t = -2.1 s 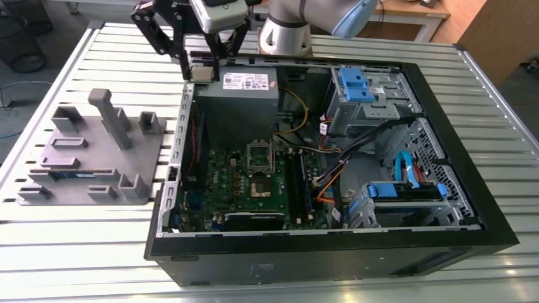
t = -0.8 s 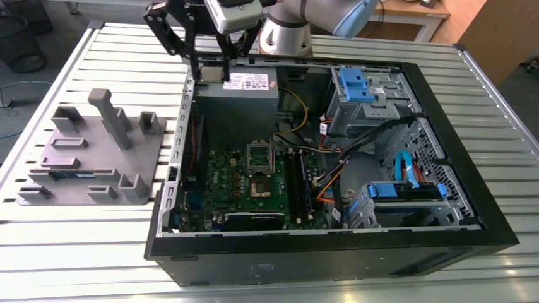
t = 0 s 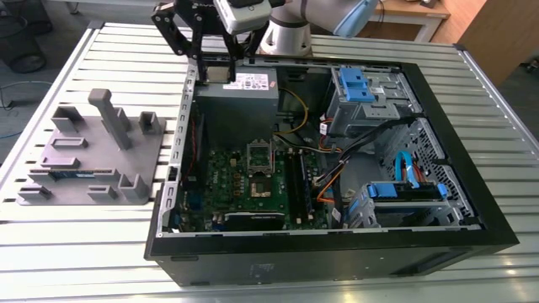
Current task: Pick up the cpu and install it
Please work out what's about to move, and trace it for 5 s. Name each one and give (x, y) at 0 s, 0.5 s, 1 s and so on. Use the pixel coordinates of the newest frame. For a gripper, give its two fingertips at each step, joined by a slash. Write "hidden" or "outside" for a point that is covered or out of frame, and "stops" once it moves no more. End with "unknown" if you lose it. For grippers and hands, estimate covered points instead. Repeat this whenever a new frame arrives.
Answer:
square silver CPU: (218, 75) (221, 75) (225, 75) (230, 75) (236, 76) (240, 76) (243, 76) (247, 76) (249, 76) stops
gripper: (233, 82)/(207, 82) (237, 82)/(211, 82) (243, 82)/(217, 82) (247, 82)/(221, 82) (250, 82)/(225, 82) (254, 82)/(229, 82) (258, 82)/(233, 82) (262, 82)/(236, 82) (265, 82)/(240, 82) stops

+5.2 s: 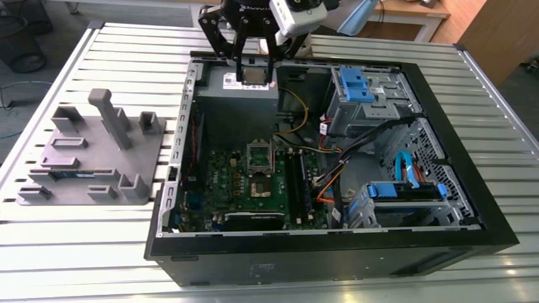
square silver CPU: (254, 77) (256, 77) (257, 81) (258, 85) (258, 89) (258, 94) (258, 98) (259, 103) (259, 108) (260, 113) (260, 118)
gripper: (268, 82)/(243, 82) (270, 83)/(245, 83) (271, 86)/(246, 86) (272, 90)/(246, 90) (272, 95)/(247, 95) (272, 100)/(247, 100) (273, 104)/(248, 104) (274, 109)/(249, 109) (274, 114)/(249, 114) (275, 119)/(250, 119) (275, 123)/(250, 124)

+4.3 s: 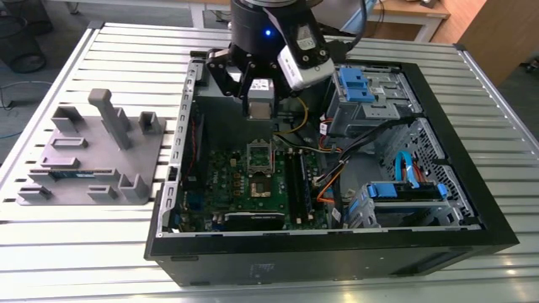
square silver CPU: (259, 111) (260, 116) (260, 120) (260, 124) (260, 128) (260, 133) (260, 138) (260, 139) stops
gripper: (275, 117)/(250, 117) (275, 121)/(250, 122) (275, 126)/(250, 126) (276, 130)/(251, 130) (276, 134)/(251, 134) (276, 138)/(251, 139) (276, 144)/(252, 144) (276, 145)/(252, 145) stops

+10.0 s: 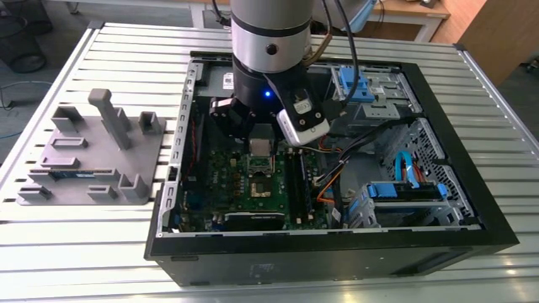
square silver CPU: (259, 147) (259, 149) (259, 150) (259, 151) (259, 152) (259, 154) (259, 155) (259, 157) stops
gripper: (275, 153)/(252, 154) (275, 154)/(252, 155) (275, 157)/(252, 157) (275, 157)/(252, 158) (275, 158)/(252, 159) (275, 160)/(252, 161) (274, 162)/(252, 162) (274, 162)/(252, 162) (274, 163)/(252, 164) stops

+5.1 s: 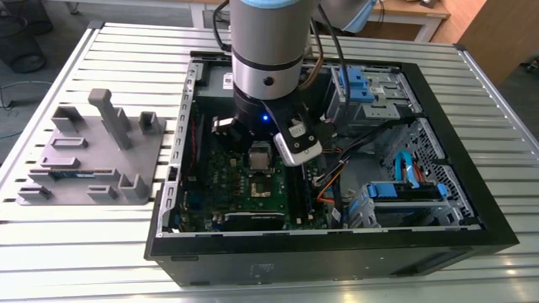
square silver CPU: (259, 161) (259, 163) (259, 166) (259, 169) (259, 171) (259, 174) (259, 176) (259, 178) (259, 181) stops
gripper: (274, 167)/(252, 167) (274, 169)/(252, 170) (274, 172)/(252, 173) (274, 175)/(252, 175) (274, 177)/(252, 178) (274, 180)/(252, 180) (273, 182)/(252, 183) (273, 185)/(252, 186) (273, 188)/(252, 188) stops

